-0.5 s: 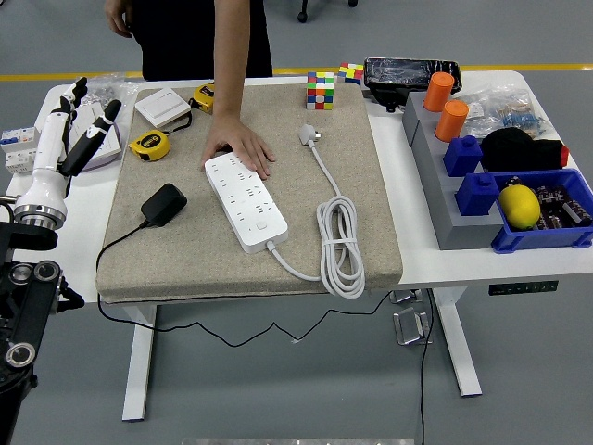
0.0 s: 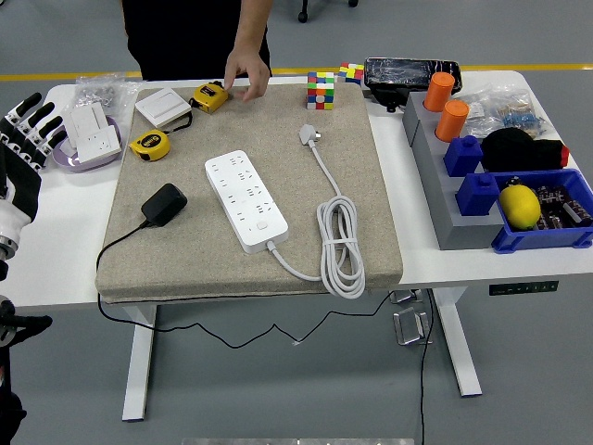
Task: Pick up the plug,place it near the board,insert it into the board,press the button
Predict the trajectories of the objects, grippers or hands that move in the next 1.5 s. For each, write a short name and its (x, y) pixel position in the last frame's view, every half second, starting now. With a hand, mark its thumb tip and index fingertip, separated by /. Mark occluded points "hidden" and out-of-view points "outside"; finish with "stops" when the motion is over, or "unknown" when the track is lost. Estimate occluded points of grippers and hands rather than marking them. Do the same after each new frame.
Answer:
white and black robot hand: (1, 148)/(38, 95) (3, 164)/(44, 114) (75, 121)/(87, 121) (103, 135)/(91, 124)
human hand on the left: outside (130, 63)/(131, 71) (135, 59)/(133, 57) (131, 68)/(132, 70)
human hand on the right: (227, 88)/(245, 99) (213, 43)/(222, 44) (197, 19)/(211, 28) (184, 2)/(208, 16)

